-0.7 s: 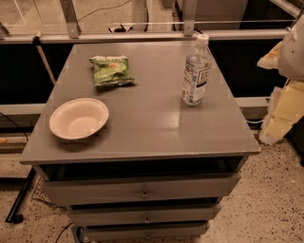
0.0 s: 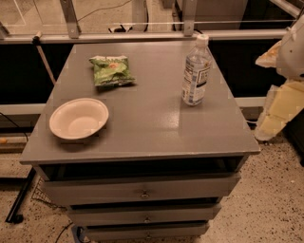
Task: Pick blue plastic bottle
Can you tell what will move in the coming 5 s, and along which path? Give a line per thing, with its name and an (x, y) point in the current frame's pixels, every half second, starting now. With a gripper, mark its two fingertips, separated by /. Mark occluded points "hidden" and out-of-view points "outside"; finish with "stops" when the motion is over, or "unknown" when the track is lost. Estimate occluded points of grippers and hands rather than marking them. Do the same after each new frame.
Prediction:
clear plastic bottle with blue label: (196, 73) (196, 73) (196, 73) (196, 73) (196, 73) (196, 73) (196, 73) (196, 73) (196, 73) (201, 69) (212, 59)
robot gripper: (260, 137)/(257, 62) (248, 131)/(251, 63) (238, 115)/(254, 54) (231, 100)/(255, 48) (218, 91)/(248, 47) (204, 85)/(237, 47) (190, 80)/(226, 48) (182, 77)/(214, 47) (181, 72)/(203, 52) (186, 66)/(198, 53) (198, 58)/(209, 45)

